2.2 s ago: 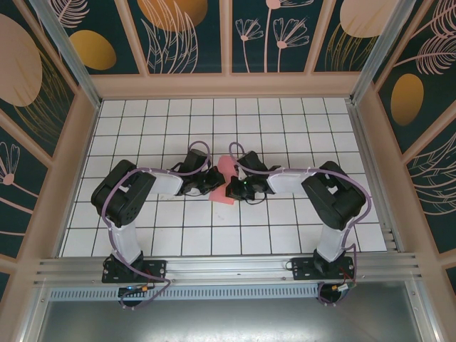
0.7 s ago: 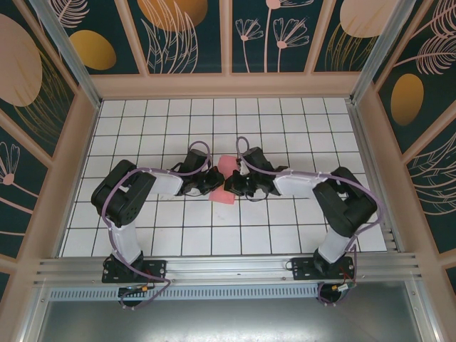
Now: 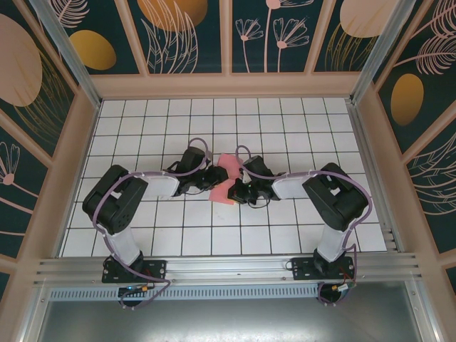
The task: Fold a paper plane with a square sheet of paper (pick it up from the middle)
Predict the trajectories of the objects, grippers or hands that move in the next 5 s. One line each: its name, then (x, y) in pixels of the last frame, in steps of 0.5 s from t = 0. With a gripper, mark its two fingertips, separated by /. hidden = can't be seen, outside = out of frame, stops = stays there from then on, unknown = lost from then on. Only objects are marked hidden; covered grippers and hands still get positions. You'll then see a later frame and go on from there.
robot's left gripper: (223, 180)/(228, 177) (225, 184)/(229, 182) (221, 181)/(224, 179) (215, 176)/(218, 174) (210, 169)/(214, 167) (226, 177)/(228, 176) (223, 180)/(225, 179) stops

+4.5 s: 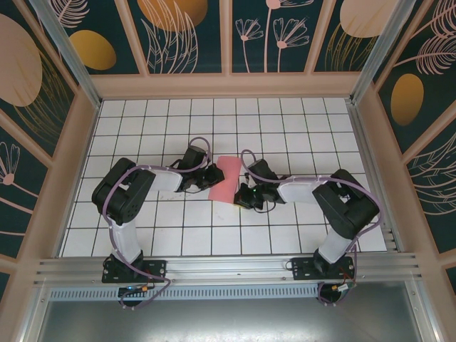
pink folded paper: (225, 180) (225, 179) (223, 181) (222, 182) (222, 182) (222, 182) (221, 182) (220, 181) (228, 178) (263, 171) (240, 185)
robot's left gripper: (222, 179)/(223, 178) (222, 179)/(223, 178) (221, 180)/(222, 179) (217, 183)/(219, 181) (216, 182)/(218, 180) (216, 182)/(219, 180) (216, 182)/(219, 180) (214, 181)/(218, 178) (198, 166)/(204, 162) (164, 169)/(173, 161) (150, 171)/(158, 162)
robot's right gripper: (235, 203)/(235, 203) (227, 193)/(228, 193) (239, 198)/(242, 200) (234, 186)/(240, 190) (229, 186)/(235, 190) (228, 185)/(234, 189) (226, 182)/(231, 186) (226, 184)/(229, 187) (229, 179)/(229, 180) (261, 160)/(262, 160) (229, 186)/(233, 185)

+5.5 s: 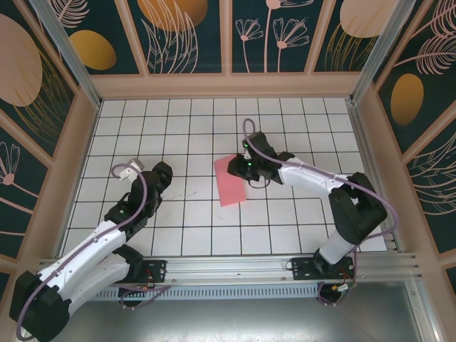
robot's left gripper: (155, 174)/(164, 165) (183, 174)/(193, 167) (203, 172)/(211, 168) (214, 167)/(220, 164) (214, 166)/(220, 164) (218, 164)/(224, 161) (220, 163)/(225, 160) (220, 164)/(225, 161) (218, 168)/(223, 165) (213, 171)/(218, 168) (208, 174)/(214, 171)
robot's right gripper: (229, 170)/(233, 172) (227, 186)/(228, 187) (222, 192)/(224, 194) (228, 171)/(236, 176) (248, 171)/(259, 177) (247, 177)/(257, 183) (243, 182)/(253, 188) (237, 184)/(246, 190) (232, 179)/(240, 183) (231, 180)/(233, 181) (231, 180)/(235, 183)

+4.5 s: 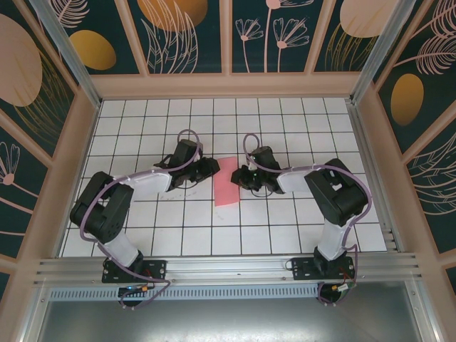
robot's left gripper: (213, 171)/(218, 168) (208, 174)/(214, 171) (220, 189)/(231, 192) (228, 200)/(244, 213) (227, 198)/(234, 203) (235, 202)/(235, 202) (237, 197)/(237, 197) (231, 201)/(232, 202) (231, 201)/(231, 201) (229, 199)/(229, 199) (222, 196)/(222, 196)
robot's right gripper: (231, 180)/(233, 181) (231, 180)/(235, 183) (230, 173)/(234, 175) (228, 172)/(232, 175) (229, 174)/(233, 176) (232, 176)/(239, 179) (243, 165)/(251, 170) (237, 167)/(240, 169) (233, 173)/(236, 175) stops

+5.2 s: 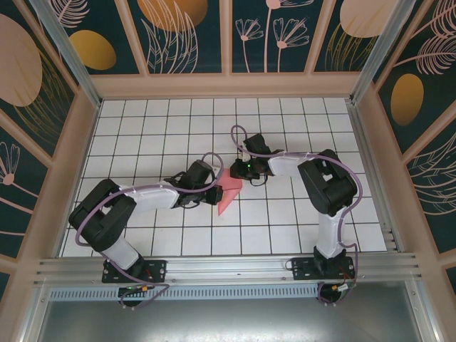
robot's right gripper: (232, 175)/(235, 175) (231, 175)/(235, 175) (231, 175)/(235, 175) (231, 175)/(235, 175) (231, 175)/(235, 175) (231, 175)/(234, 175) (231, 175)/(234, 175) (231, 175)/(234, 175) (230, 174)/(235, 175) (235, 192)/(235, 192) (221, 205)/(221, 205)

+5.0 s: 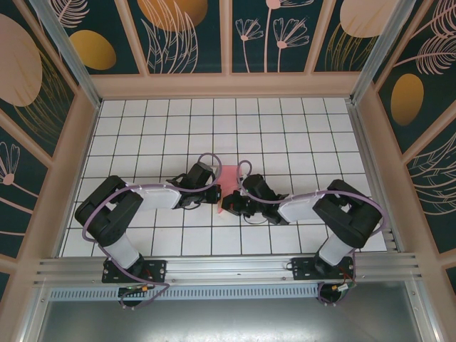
robot's right gripper: (221, 205)/(221, 205) (219, 207)/(219, 207) (220, 210)/(220, 210) (220, 210)/(221, 210) (223, 199)/(223, 200) (226, 204)/(227, 204) (231, 195)/(232, 196) (232, 196)/(232, 197) (235, 187)/(236, 187) (236, 189)/(237, 189) (241, 178)/(242, 179)

